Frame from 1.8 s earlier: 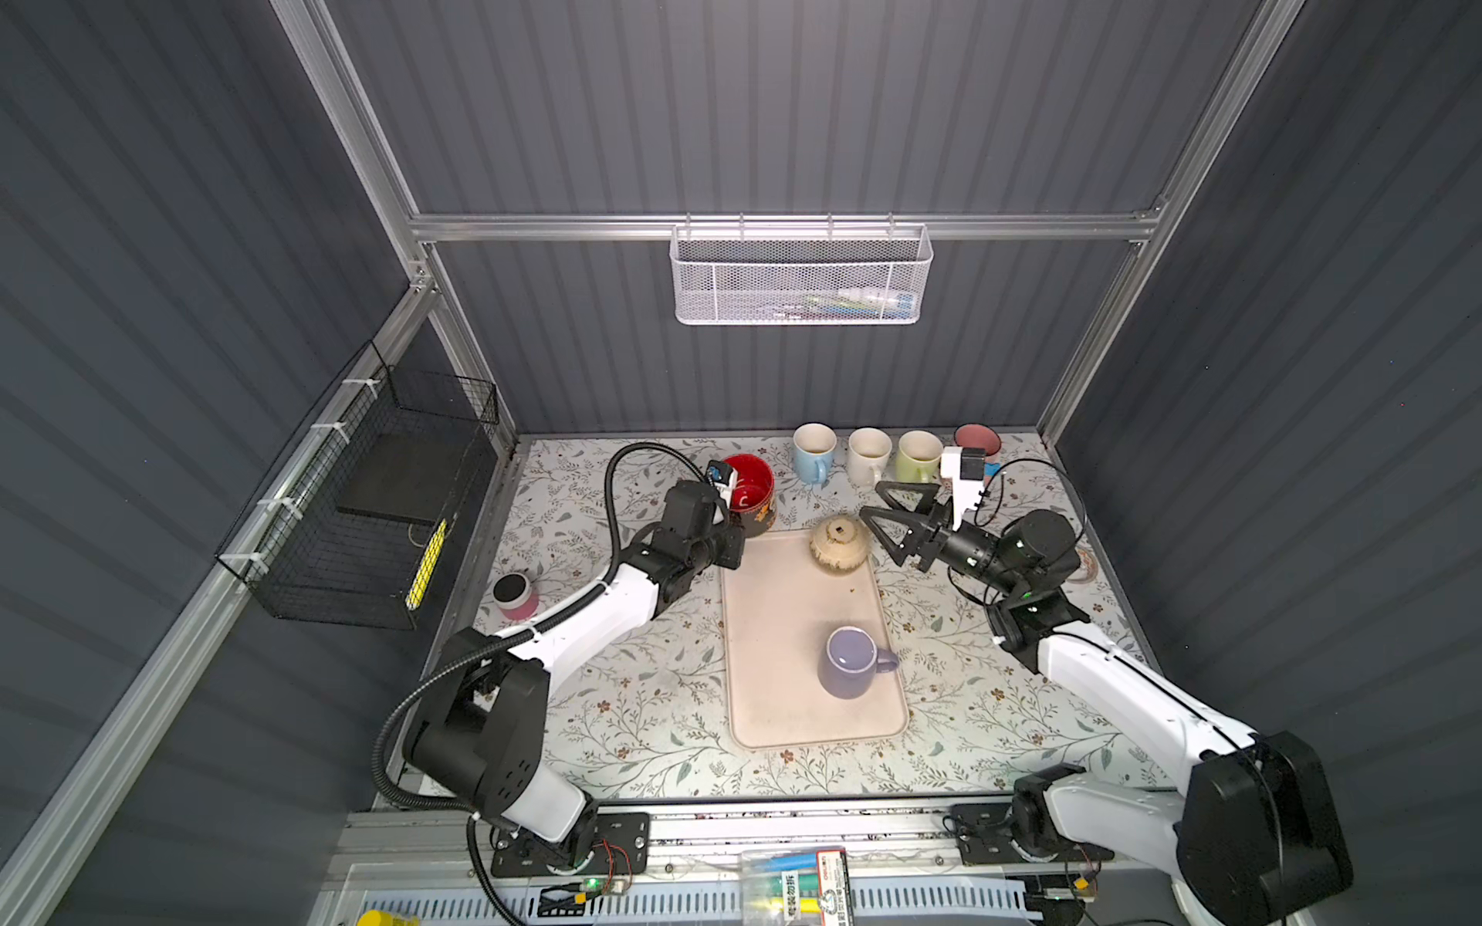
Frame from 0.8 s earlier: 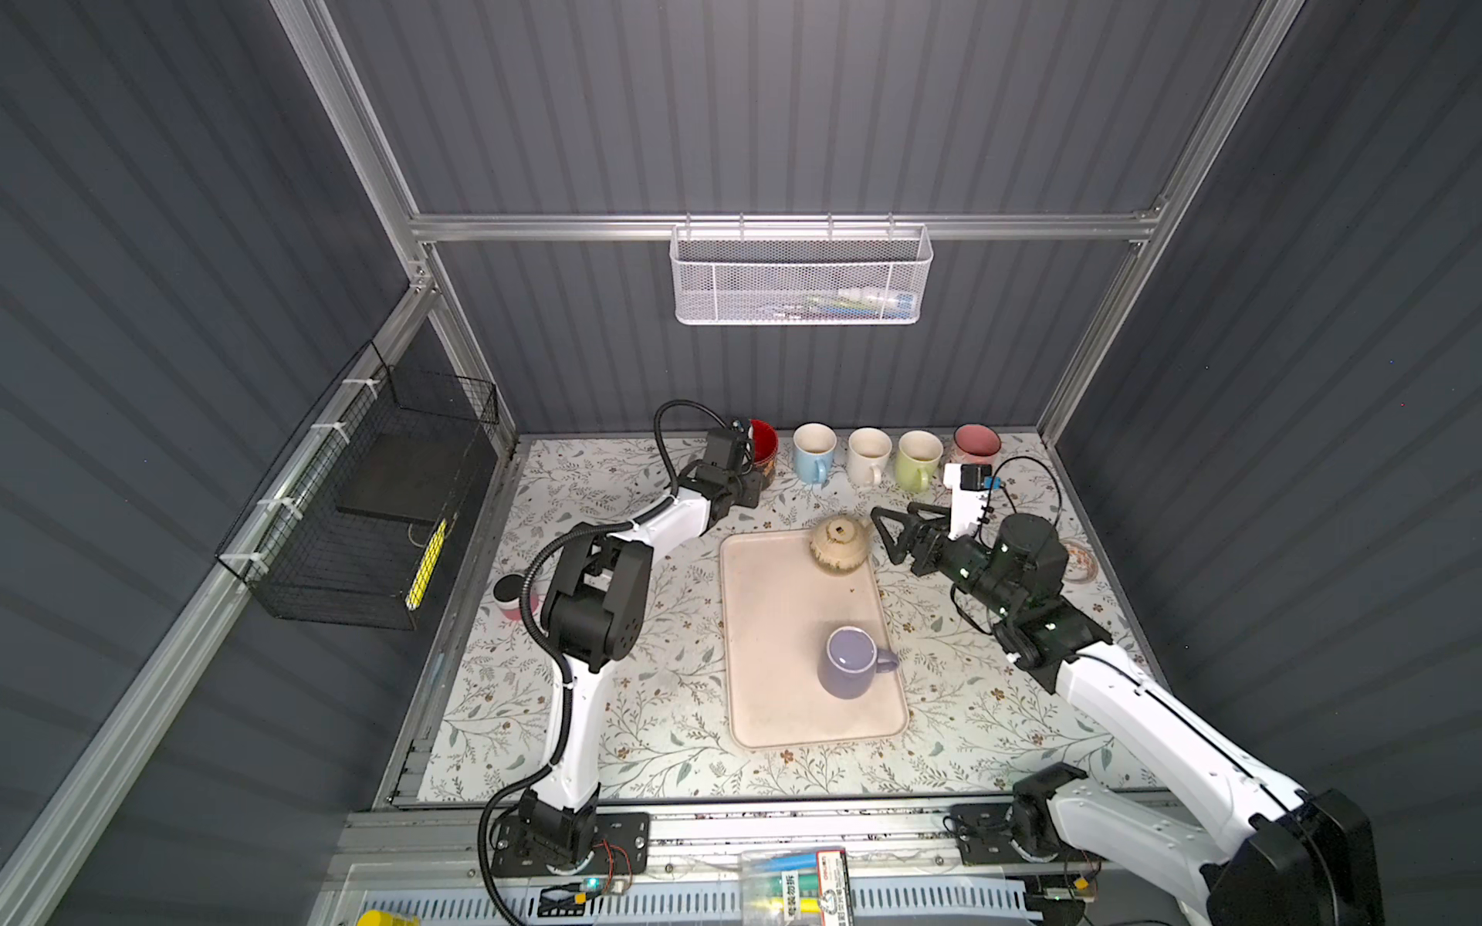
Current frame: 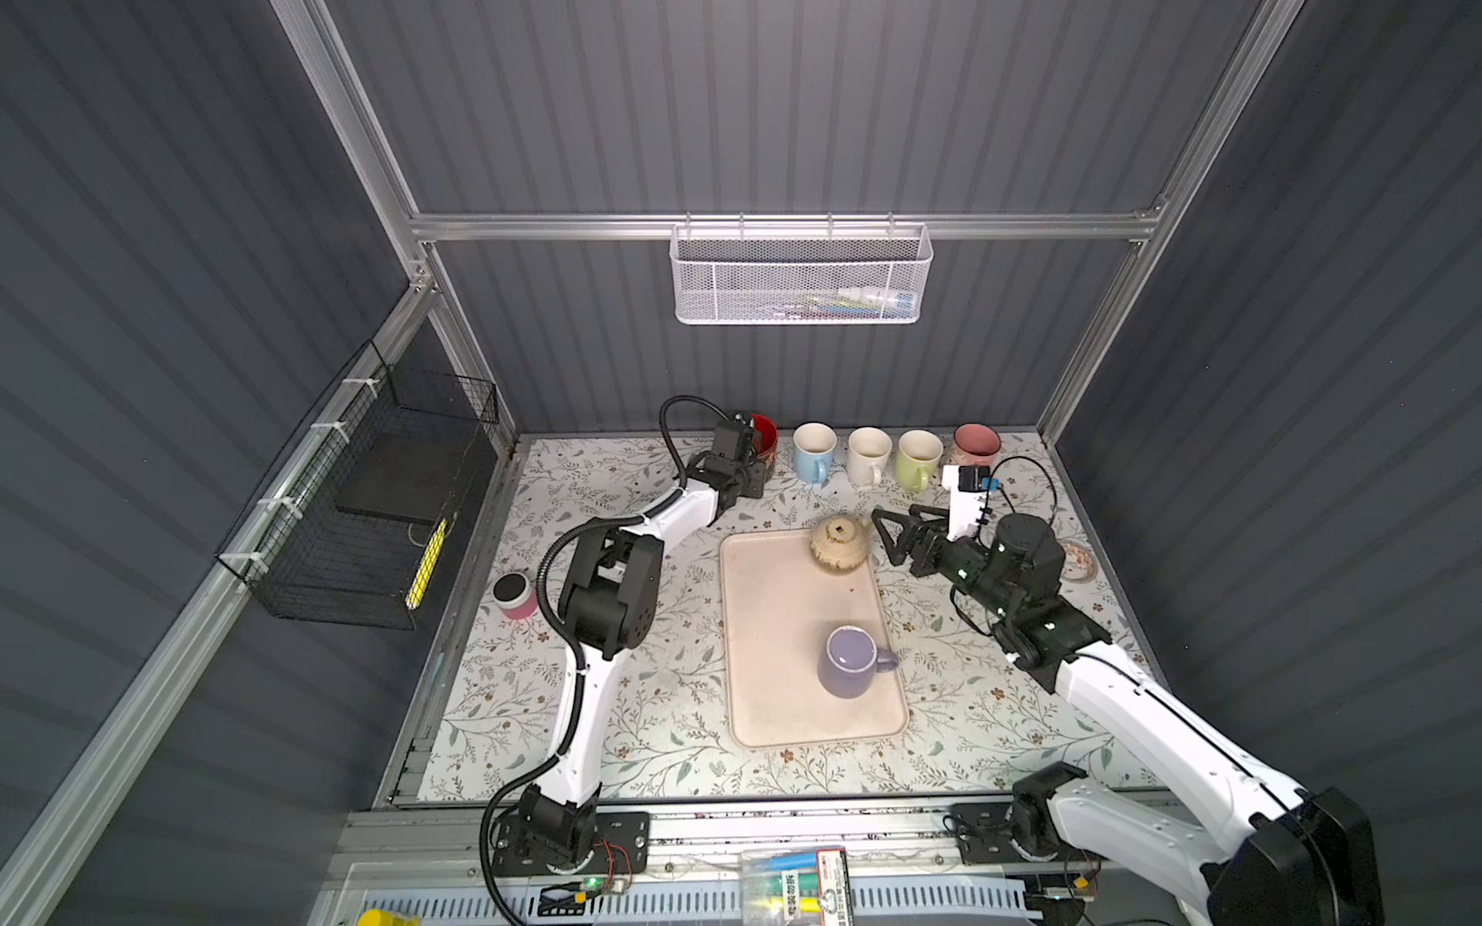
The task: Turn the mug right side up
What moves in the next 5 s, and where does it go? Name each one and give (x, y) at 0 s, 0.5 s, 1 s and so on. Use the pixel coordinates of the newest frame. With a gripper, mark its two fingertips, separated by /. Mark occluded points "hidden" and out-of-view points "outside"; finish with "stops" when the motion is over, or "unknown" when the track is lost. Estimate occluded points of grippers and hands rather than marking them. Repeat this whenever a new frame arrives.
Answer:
purple mug: (850, 662) (850, 662) (850, 662) (850, 662) (850, 662) (850, 662) (850, 662) (833, 656) (797, 650) (783, 648) (783, 648)
robot's left gripper: (743, 468)/(752, 469) (753, 468)/(762, 470) (751, 457)/(768, 458) (738, 442)/(778, 446) (711, 431)/(767, 435) (695, 500)/(752, 501) (693, 547)/(748, 547) (692, 559)/(747, 560) (687, 560)/(742, 562) (687, 579)/(735, 583) (675, 609)/(723, 614)
robot's right gripper: (874, 513)/(910, 508) (875, 513)/(910, 507) (877, 511)/(913, 505) (884, 518)/(922, 511) (889, 559)/(929, 542) (874, 610)/(909, 594) (856, 661)/(895, 639) (834, 680)/(870, 656) (795, 666)/(824, 646) (793, 673)/(814, 640) (831, 667)/(838, 621)

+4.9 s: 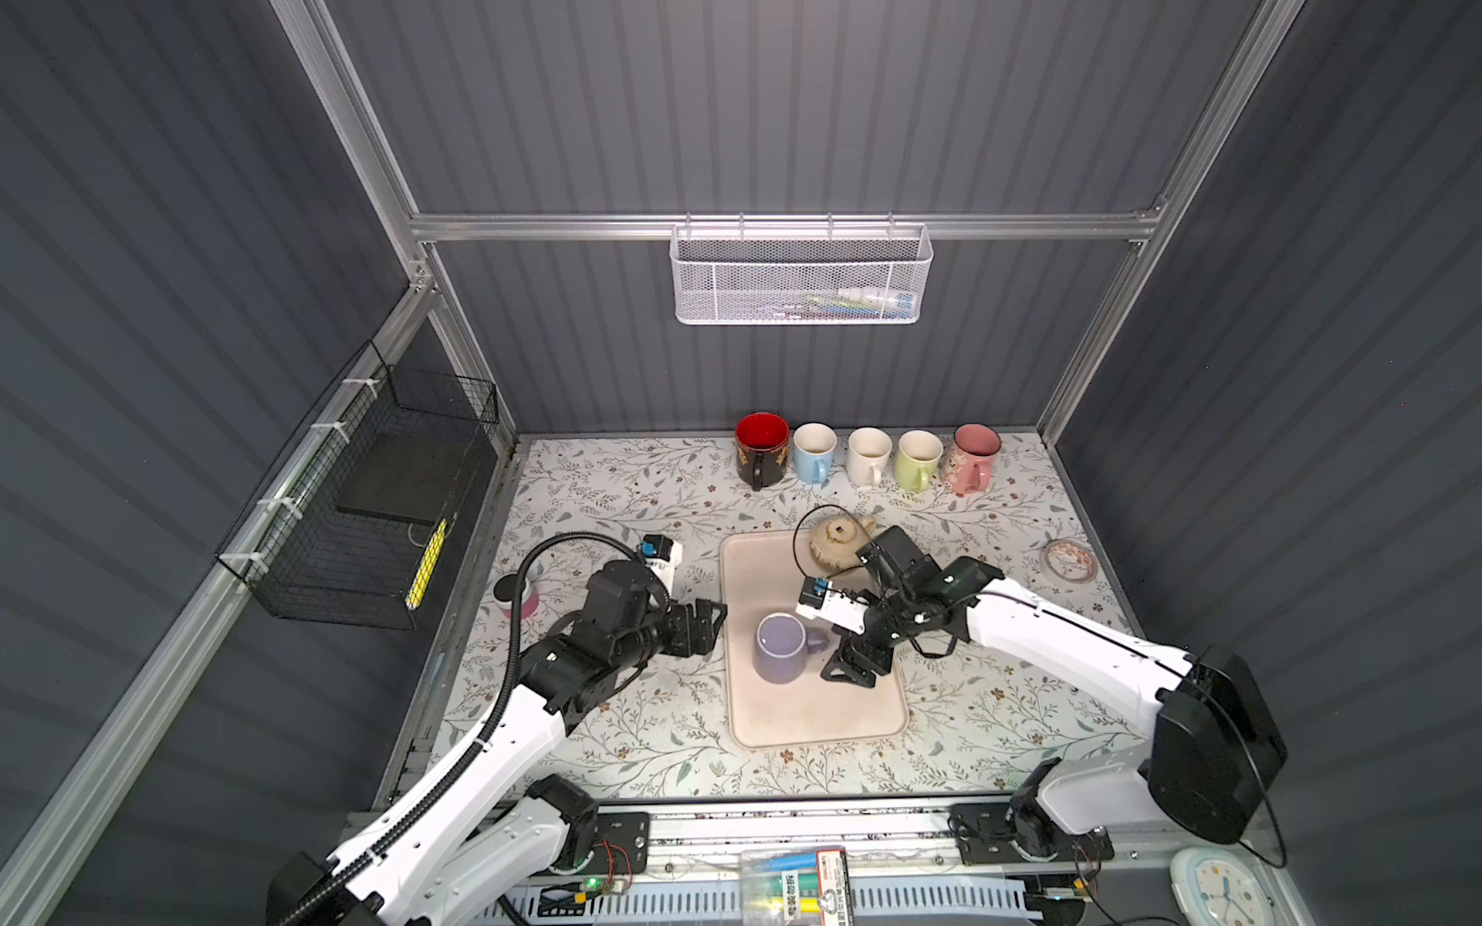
purple mug: (783, 648) (783, 648) (780, 651) (775, 655) (771, 653) (767, 653) (764, 650) (770, 635) (782, 586) (809, 538) (815, 515)
robot's left gripper: (678, 605)/(725, 610) (666, 618)/(718, 625) (663, 613)/(717, 623) (660, 614)/(715, 625) (660, 614)/(715, 625) (659, 614)/(714, 624) (658, 614)/(714, 625) (659, 612)/(715, 623) (681, 595)/(732, 608) (740, 581)/(765, 597) (778, 544)/(789, 564)
robot's right gripper: (825, 677)/(834, 633) (827, 659)/(825, 613) (815, 667)/(807, 627) (812, 676)/(806, 647) (801, 660)/(801, 640) (799, 659)/(800, 645) (797, 656)/(797, 648) (802, 648)/(804, 640) (808, 611)/(812, 605) (832, 564)/(836, 559) (826, 557)/(829, 552)

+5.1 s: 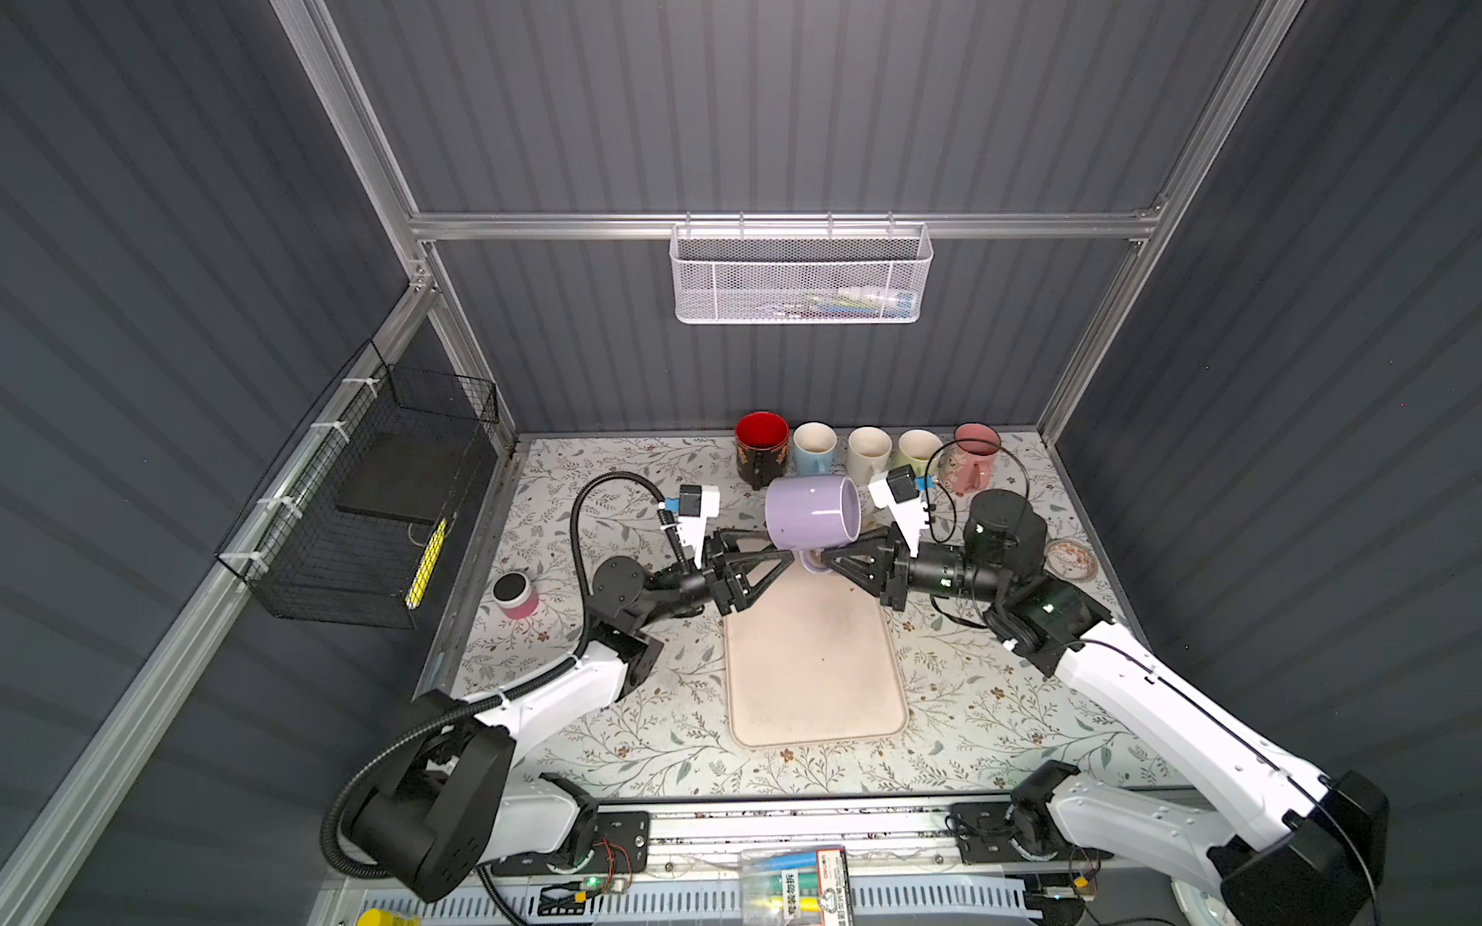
purple mug: (813, 514) (808, 502) (806, 501) (805, 504) (804, 506) (789, 507) (750, 505) (709, 475) (702, 458) stops
robot's left gripper: (784, 537)/(792, 556) (798, 530)/(800, 547) (813, 537)/(813, 549) (814, 539)/(815, 544) (807, 544)/(809, 549) (783, 543)/(788, 548) (733, 544)/(741, 547) (690, 511)/(699, 512) (696, 479)/(704, 480) stops
robot's right gripper: (823, 555)/(826, 550) (816, 545)/(818, 540) (817, 544)/(818, 538) (815, 540)/(817, 535) (812, 549)/(817, 528) (824, 551)/(833, 528) (842, 554)/(858, 534) (846, 561)/(863, 545) stops

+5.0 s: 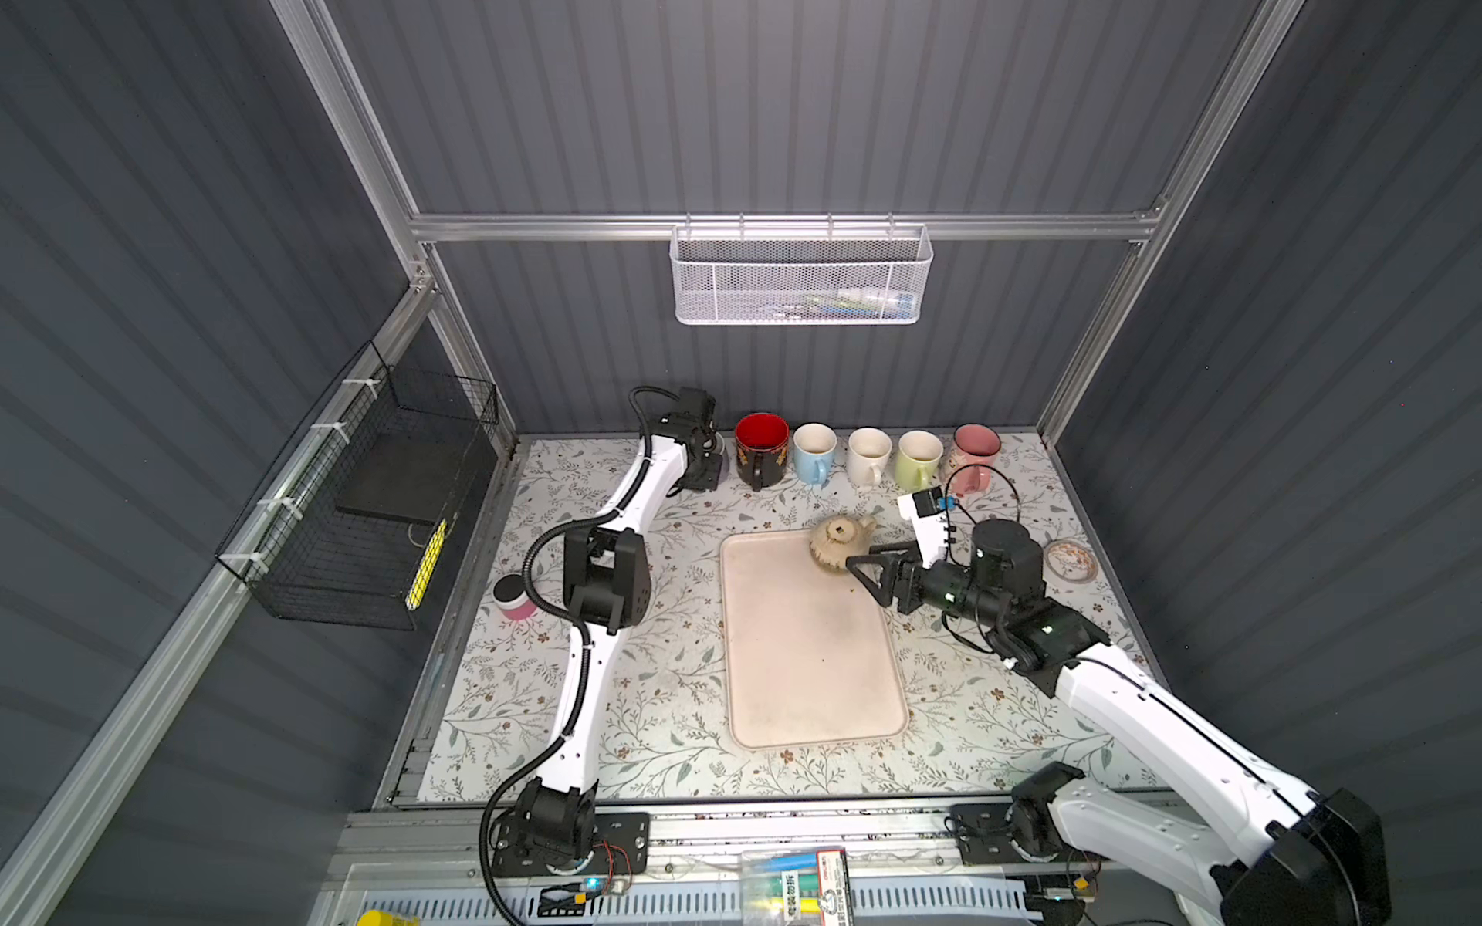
robot's left gripper: (691, 480)/(699, 481) (687, 481)/(695, 482) (679, 474)/(703, 478) (660, 447)/(705, 453) (640, 468)/(698, 472) (648, 537)/(708, 546) (648, 550)/(708, 557) (648, 553)/(708, 560) (647, 551)/(708, 558) (648, 552)/(708, 559) (656, 562)/(714, 569)
robot's right gripper: (848, 561)/(870, 550) (847, 562)/(869, 551) (847, 562)/(870, 551) (849, 551)/(877, 543) (853, 493)/(886, 496) (843, 498)/(873, 503) (833, 503)/(860, 509) (841, 520)/(867, 527) (846, 557)/(872, 564) (833, 588)/(858, 587) (847, 585)/(873, 571)

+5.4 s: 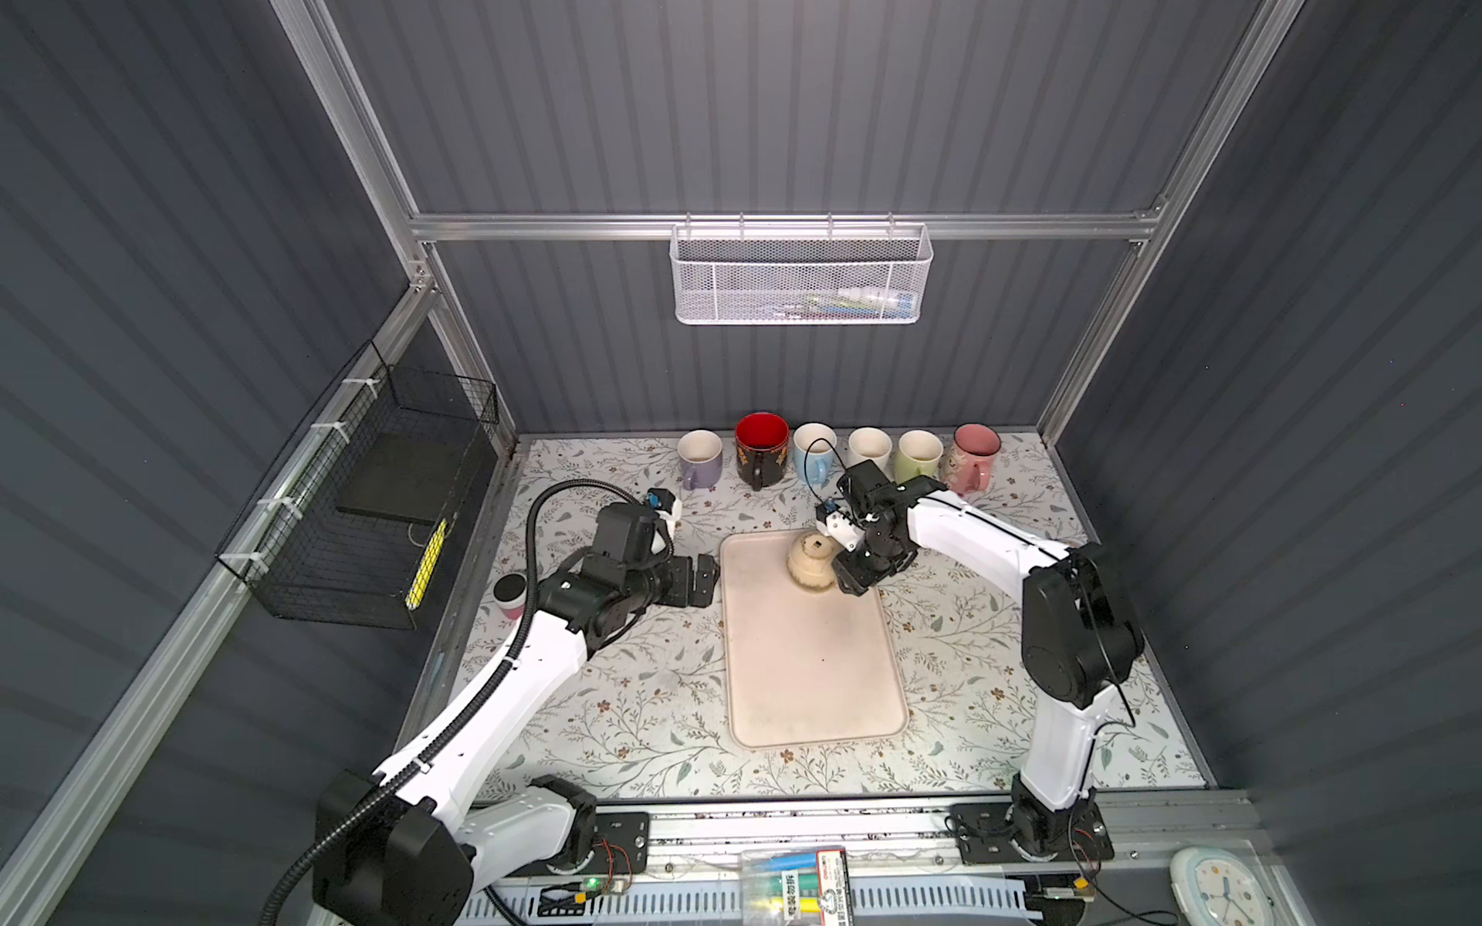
round beige mug: (815, 560) (815, 560) (813, 557) (817, 555) (815, 546) (807, 554) (792, 522) (779, 499) (773, 484) (770, 476) (771, 472)
robot's left gripper: (661, 564)/(719, 571) (662, 564)/(719, 571) (662, 565)/(719, 572) (665, 565)/(721, 572) (685, 569)/(736, 572) (694, 582)/(740, 586) (732, 599)/(746, 601) (767, 558)/(775, 566) (773, 538)/(781, 547) (777, 515)/(785, 525) (786, 513)/(790, 520)
robot's right gripper: (843, 589)/(864, 574) (839, 581)/(854, 570) (838, 583)/(847, 576) (838, 579)/(845, 574) (836, 571)/(844, 565) (828, 588)/(836, 584) (813, 551)/(820, 547) (797, 531)/(803, 528) (793, 515)/(797, 512) stops

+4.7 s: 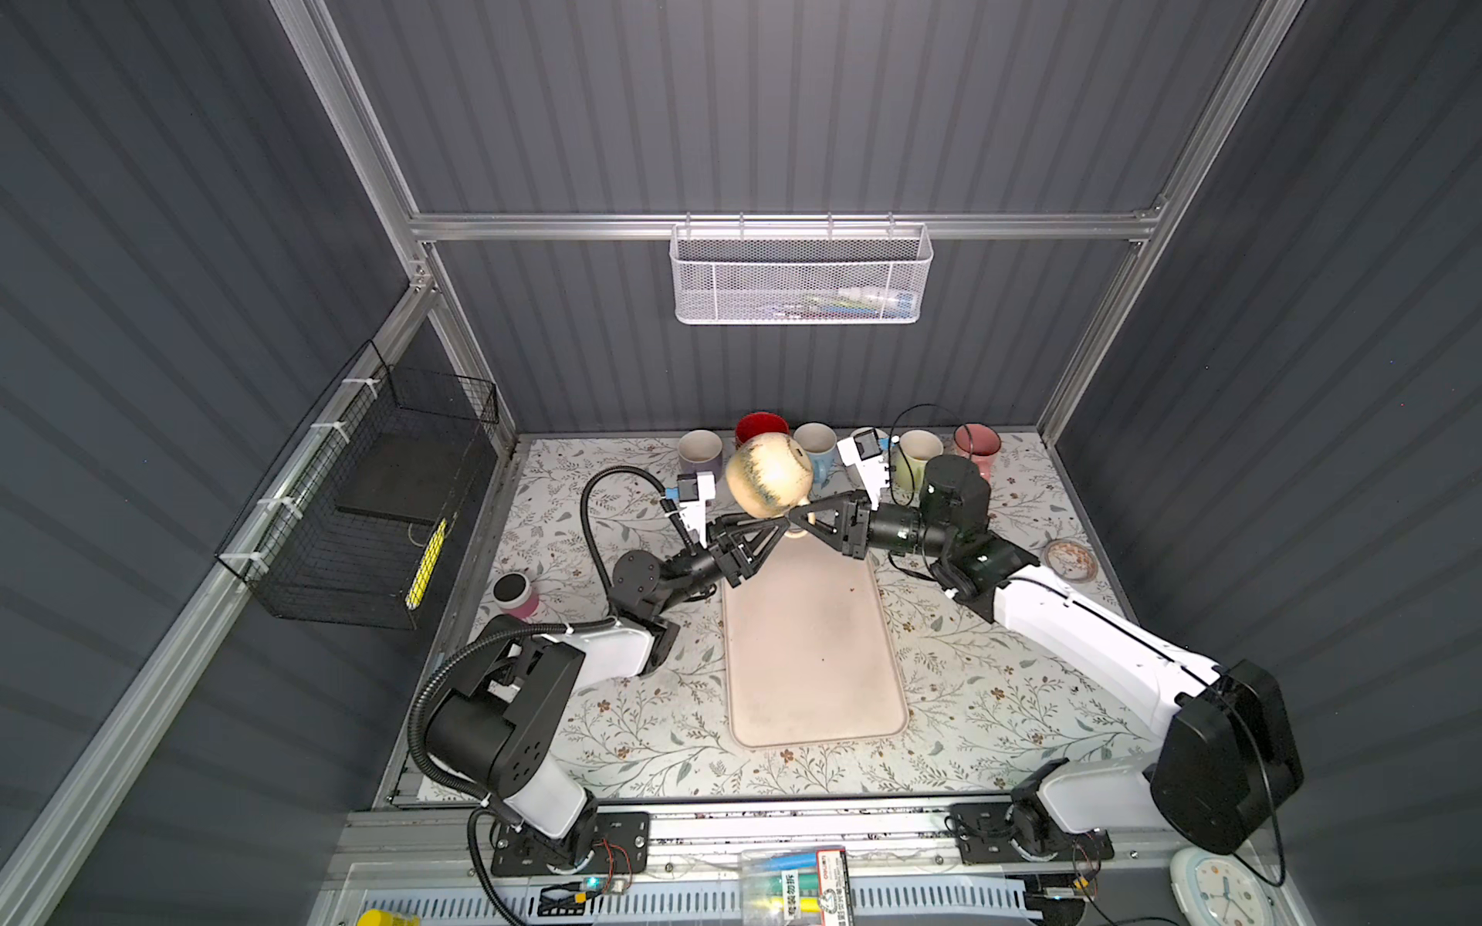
round beige mug: (769, 475) (771, 470) (768, 477) (764, 484) (756, 492) (712, 501) (657, 508) (636, 494) (634, 482) (634, 472) (634, 465)
robot's left gripper: (780, 513)/(786, 521) (789, 513)/(792, 519) (789, 511)/(791, 514) (785, 523)/(787, 527) (772, 534)/(776, 537) (715, 547)/(725, 547) (648, 542)/(658, 541) (632, 532)/(642, 531) (630, 514)/(640, 513) (629, 493)/(638, 493) (630, 479)/(639, 478)
robot's right gripper: (790, 514)/(793, 511) (790, 512)/(792, 508) (787, 510)/(790, 506) (776, 526)/(782, 512) (800, 519)/(808, 505) (821, 518)/(833, 506) (826, 529)/(841, 518) (832, 552)/(849, 544) (828, 554)/(844, 545) (825, 556)/(840, 546) (819, 562)/(833, 553)

